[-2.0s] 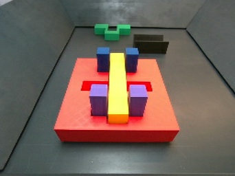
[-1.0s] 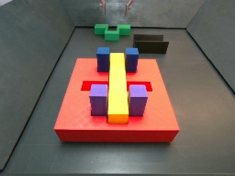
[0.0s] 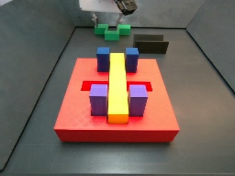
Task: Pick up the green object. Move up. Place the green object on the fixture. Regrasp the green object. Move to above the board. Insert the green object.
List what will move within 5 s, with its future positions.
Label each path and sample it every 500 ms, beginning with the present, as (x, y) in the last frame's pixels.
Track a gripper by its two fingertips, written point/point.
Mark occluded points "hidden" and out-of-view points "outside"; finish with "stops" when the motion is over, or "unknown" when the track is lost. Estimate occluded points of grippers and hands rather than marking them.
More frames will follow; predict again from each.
green arch-shaped block: (112, 32) (112, 32) (112, 32) (112, 32) (112, 32) (112, 32) (111, 32) (109, 32) (108, 31) (107, 32) (108, 25)
gripper: (116, 28)/(97, 27) (120, 28)/(101, 28) (121, 30)/(102, 31) (121, 34)/(102, 34) (120, 35)/(102, 35) (120, 36)/(101, 36) (120, 36)/(101, 36) (113, 36)/(105, 36) (112, 36)/(103, 36) (111, 36)/(103, 36) (111, 27)/(102, 26)

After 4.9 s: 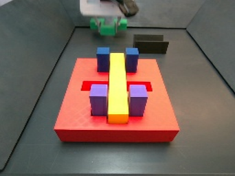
green arch-shaped block: (108, 26) (108, 19) (116, 6) hidden hidden hidden hidden hidden hidden (160, 7) (157, 17)
gripper: (112, 30)/(103, 30) (112, 24)/(103, 24) (120, 10)/(111, 10) outside outside outside outside outside outside (171, 2)/(160, 2) (171, 12)/(160, 12)

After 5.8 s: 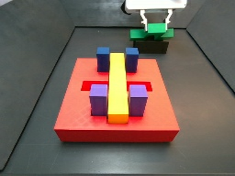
green arch-shaped block: (153, 33) (154, 35) (154, 37) (155, 37) stops
gripper: (162, 30)/(151, 31) (162, 35)/(152, 36) (168, 35)/(145, 36) (172, 30)/(149, 32) (187, 7)/(163, 8) outside outside outside outside outside outside

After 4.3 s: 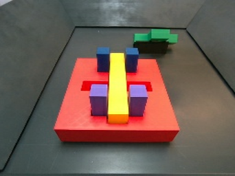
gripper: outside outside outside/(163, 1) (184, 11)/(159, 10) (184, 25)/(159, 22) (175, 33)/(151, 29) (172, 39)/(149, 34) (171, 38)/(149, 33) (167, 37)/(153, 34) (164, 36)/(154, 34) (163, 36)/(153, 34)

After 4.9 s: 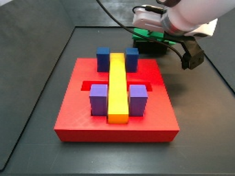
green arch-shaped block: (155, 35) (156, 35) (165, 10) hidden hidden hidden hidden hidden hidden hidden (119, 48)
gripper: (163, 35)/(153, 33) (163, 36)/(153, 34) (173, 10)/(161, 7) outside outside outside outside outside outside (140, 10)/(118, 9) (129, 36)/(109, 35)

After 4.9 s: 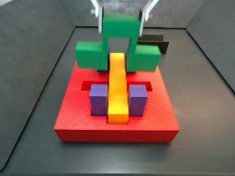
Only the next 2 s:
green arch-shaped block: (119, 46) (119, 58) (119, 68) (118, 73) (118, 77)
gripper: (131, 31)/(110, 29) (130, 53)/(111, 52) (128, 61)/(109, 60) (129, 64)/(112, 63) (129, 67)/(112, 66)

